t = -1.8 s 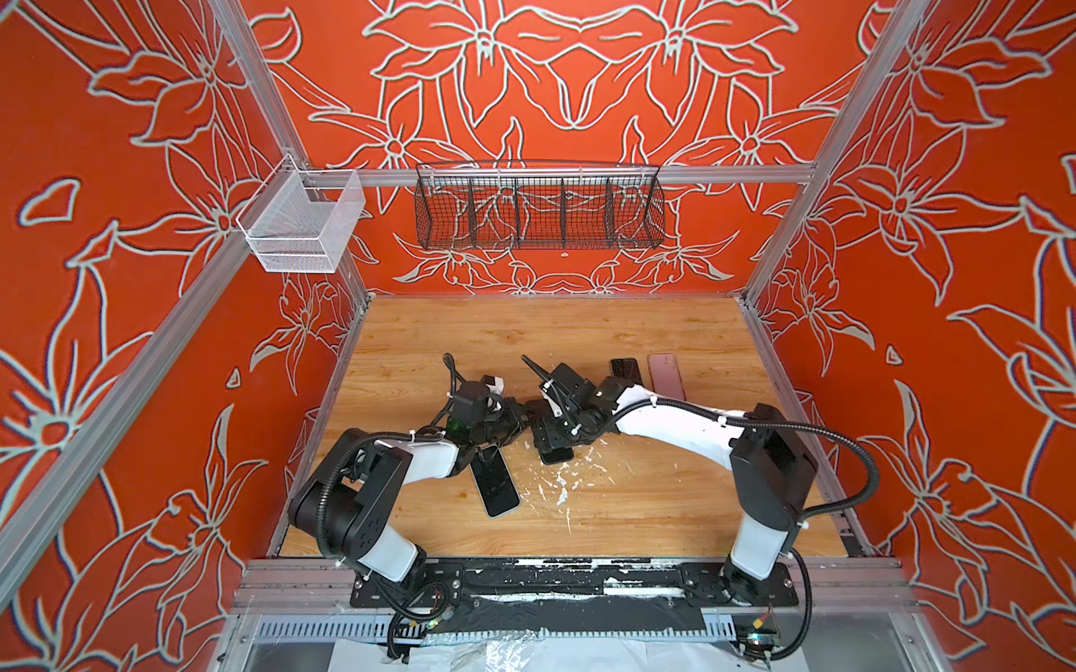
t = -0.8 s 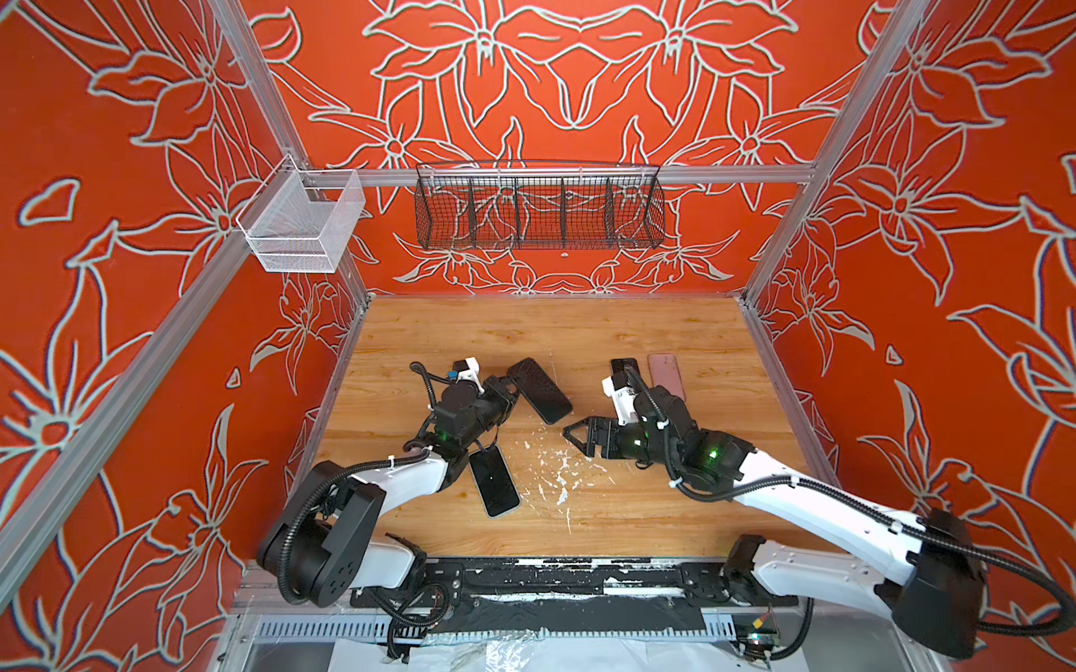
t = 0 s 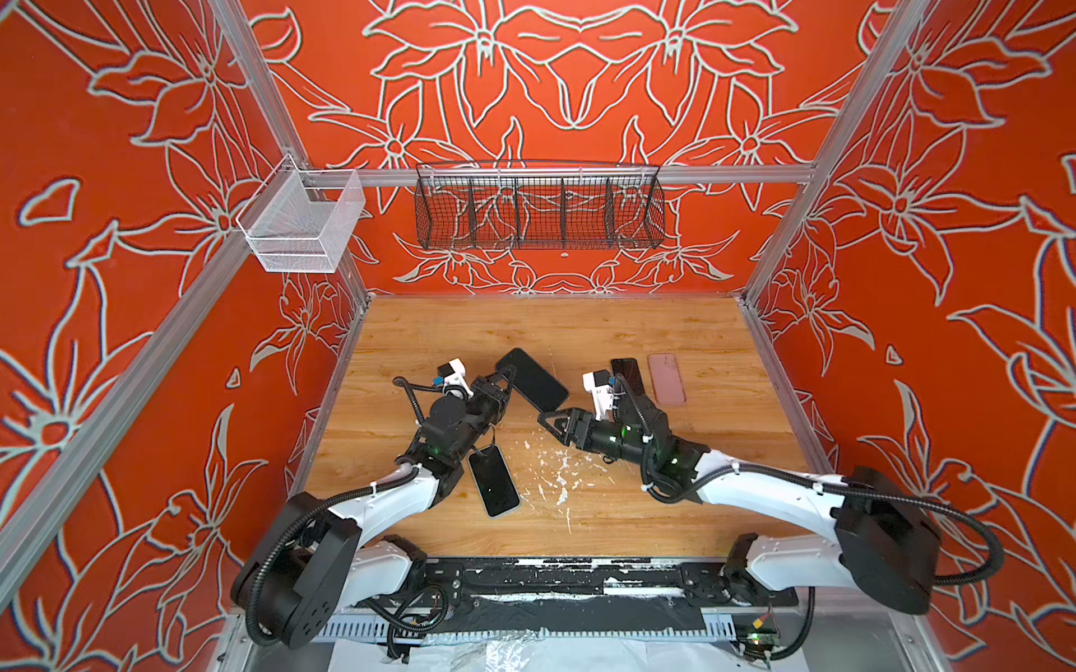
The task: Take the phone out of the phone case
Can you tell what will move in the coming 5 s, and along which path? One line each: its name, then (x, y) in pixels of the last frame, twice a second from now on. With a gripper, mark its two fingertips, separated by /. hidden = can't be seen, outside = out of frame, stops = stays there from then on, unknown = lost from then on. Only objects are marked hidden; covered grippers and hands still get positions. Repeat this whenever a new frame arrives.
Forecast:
left gripper: (508, 368)/(511, 375) (506, 368)/(509, 375) (506, 367)/(509, 373) (507, 366)/(510, 373) (511, 365)/(514, 372) (509, 366)/(512, 372) (502, 368)/(505, 375) (498, 373)/(502, 379) (505, 367)/(507, 374) (517, 353)/(517, 361) (530, 354)/(530, 361)
right gripper: (540, 417)/(558, 437) (530, 410)/(550, 430) (530, 406)/(550, 428) (532, 405)/(551, 428) (535, 404)/(553, 428) (533, 404)/(553, 430) (529, 408)/(549, 434) (529, 412)/(548, 436) (545, 412)/(563, 437) (570, 411)/(588, 438) (581, 416)/(602, 441)

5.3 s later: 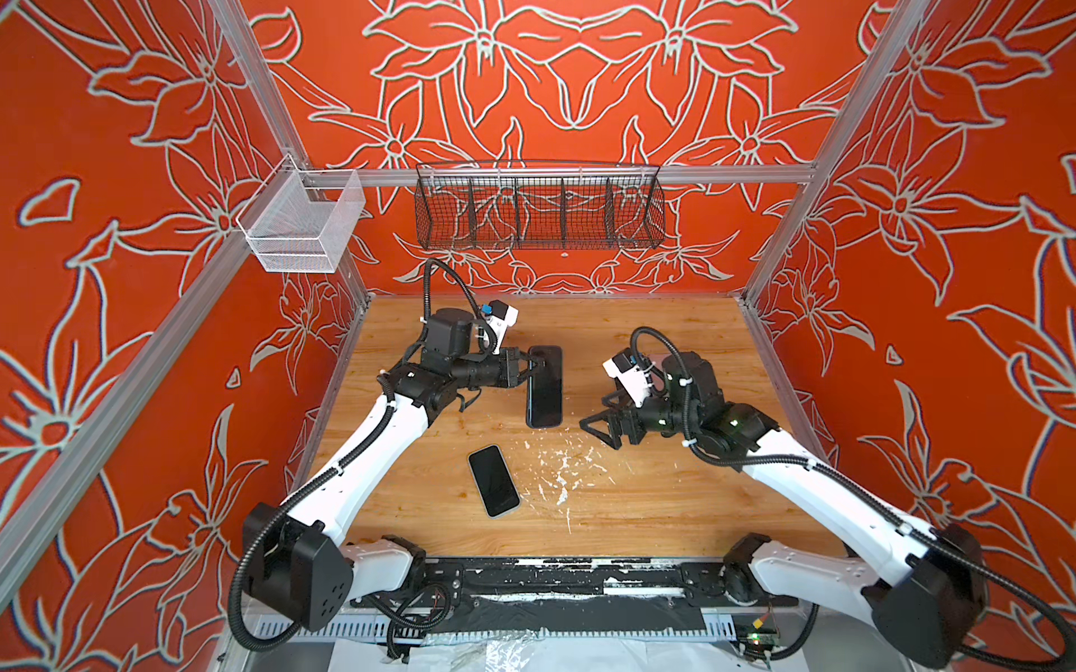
left gripper: (540, 360)/(540, 366) (539, 362)/(539, 369) (545, 367)/(545, 373) (545, 368)/(545, 375) (547, 369)/(547, 376) (549, 367)/(549, 373) (552, 362)/(551, 369) (557, 356)/(555, 363) (558, 346)/(557, 353) stops
right gripper: (582, 422)/(605, 444) (569, 434)/(590, 412) (557, 444)/(575, 420) (554, 443)/(574, 419) (553, 440)/(572, 419) (554, 437)/(572, 418) (554, 433)/(571, 417) (551, 428)/(568, 415) (545, 442)/(558, 427) (551, 440)/(567, 422) (563, 440)/(576, 417)

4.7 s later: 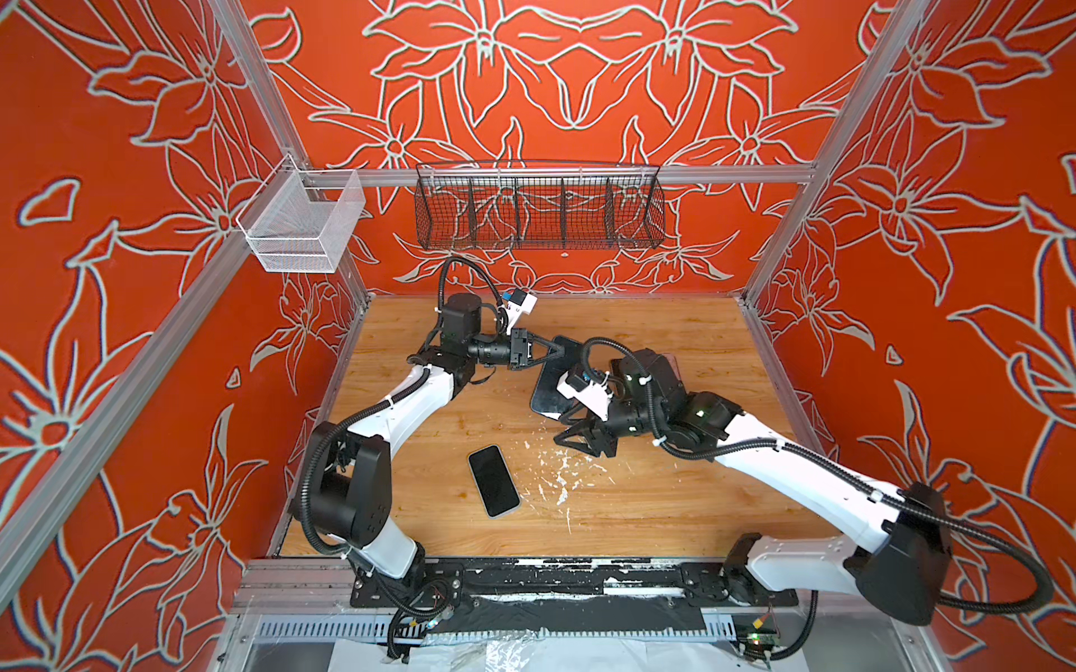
right gripper: (555, 440)/(572, 420) (567, 440)/(578, 415) (560, 437)/(574, 415) (555, 433)/(572, 415) (556, 431)/(573, 415) (559, 429)/(575, 414) (561, 426)/(577, 411) (563, 423)/(578, 408) (561, 416)/(576, 401) (558, 411)/(574, 396) (562, 408)/(578, 393)

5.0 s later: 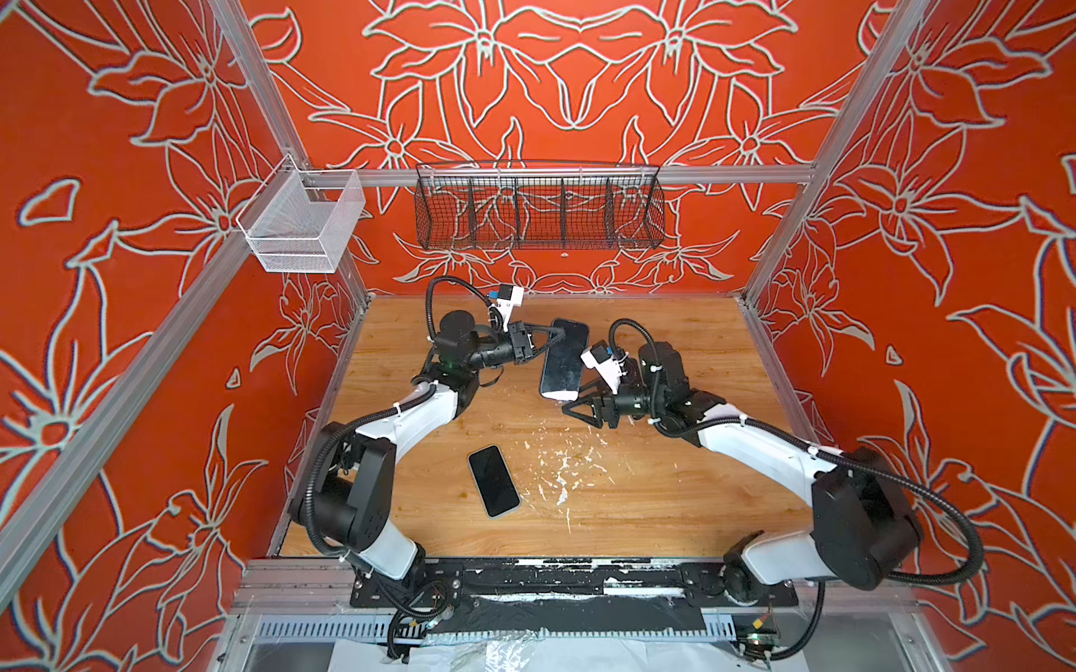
black smartphone: (565, 360) (580, 375) (586, 380) (574, 367) (562, 353) stops
black phone case: (565, 360) (580, 375) (586, 380) (574, 367) (562, 353) stops
left gripper: (563, 331)/(563, 338) (582, 344)/(581, 351) (588, 350)/(587, 357) (568, 342)/(568, 348) (547, 333)/(548, 340) stops
right gripper: (562, 408)/(578, 393) (588, 408)/(600, 390) (601, 407)/(611, 392) (590, 404)/(602, 403) (578, 401)/(594, 414) (568, 393)/(585, 410) (562, 387)/(579, 405) stops

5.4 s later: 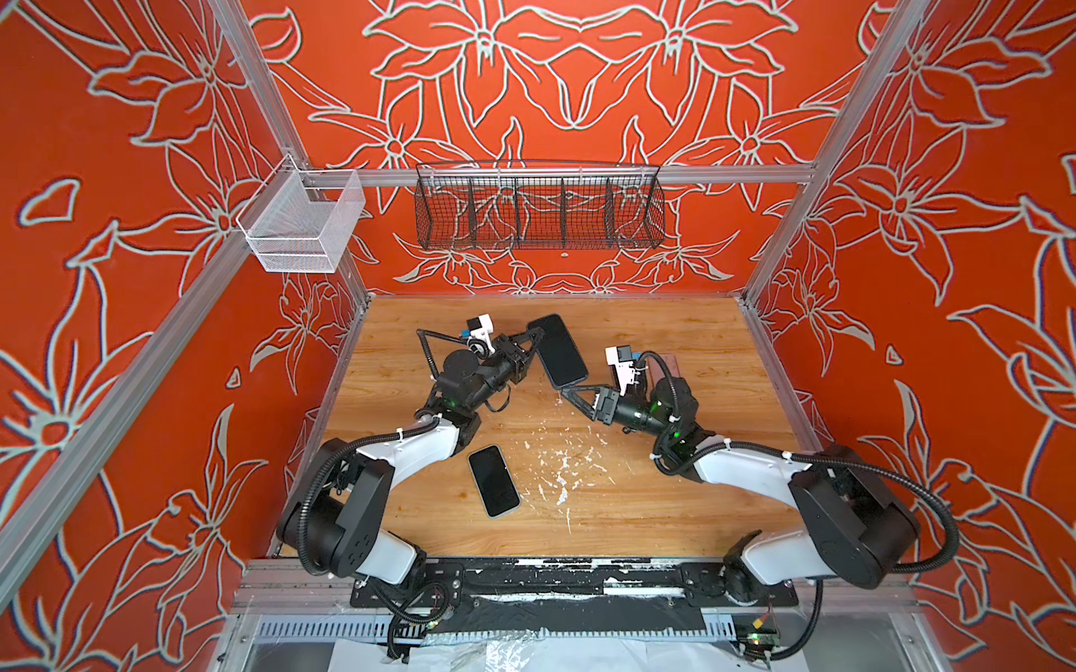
left gripper: (541, 331)/(543, 338) (540, 329)/(541, 336) (538, 329)/(540, 336) (538, 332)/(540, 339) (539, 335)/(541, 342) (539, 336)/(541, 343) (536, 336)/(541, 348) (533, 336)/(540, 356) (538, 365)/(541, 391) (553, 388)/(555, 418) (553, 383)/(556, 414)
right gripper: (562, 390)/(577, 407) (558, 388)/(573, 405) (568, 380)/(577, 394) (577, 372)/(580, 387) stops

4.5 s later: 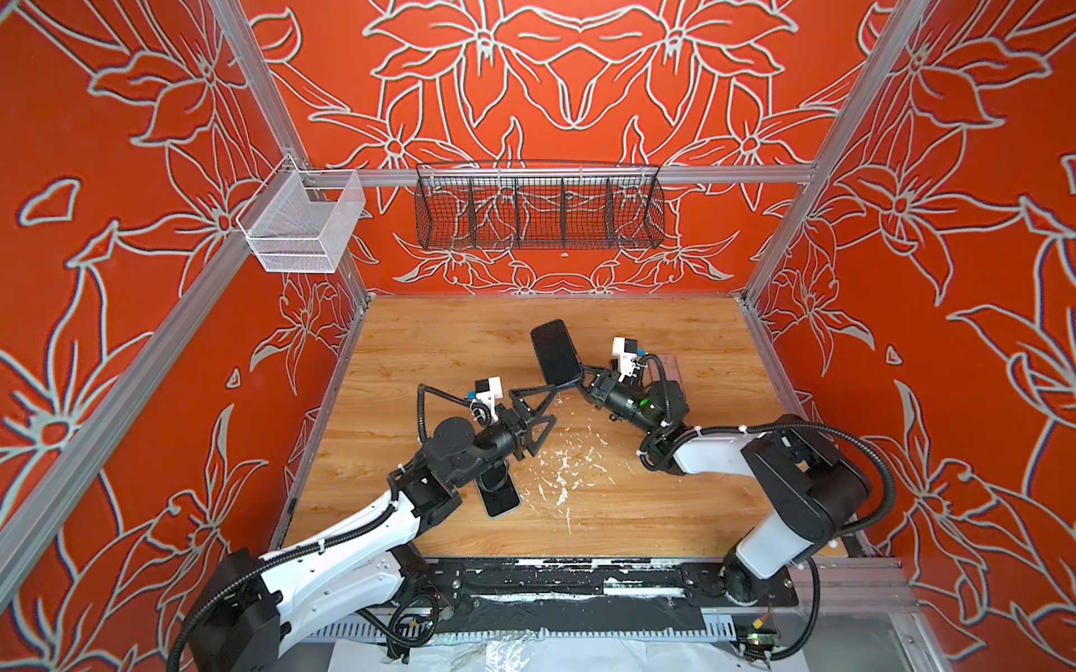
black smartphone: (557, 354) (553, 358) (549, 362) (546, 365) (545, 366) (540, 373) (543, 369) (546, 365) (558, 365) (580, 368) (571, 362)
black phone case: (557, 354) (553, 358) (549, 362) (546, 365) (545, 366) (540, 373) (543, 370) (546, 366) (551, 369) (563, 381) (596, 387)
left gripper: (553, 388)/(555, 418) (553, 383)/(556, 414) (553, 379)/(556, 409) (553, 375)/(558, 405) (550, 371)/(557, 400) (540, 376)/(543, 398) (544, 380)/(546, 396) (547, 383)/(550, 394) (558, 386)/(560, 395) (578, 391)/(578, 400) (568, 386)/(569, 394)
right gripper: (580, 371)/(580, 383) (577, 374)/(577, 387) (574, 377)/(574, 391) (572, 380)/(572, 391) (568, 380)/(568, 393) (563, 386)/(563, 400) (567, 386)/(566, 398) (571, 385)/(568, 396) (574, 390)/(570, 399) (584, 404)/(580, 412) (616, 409)/(613, 418)

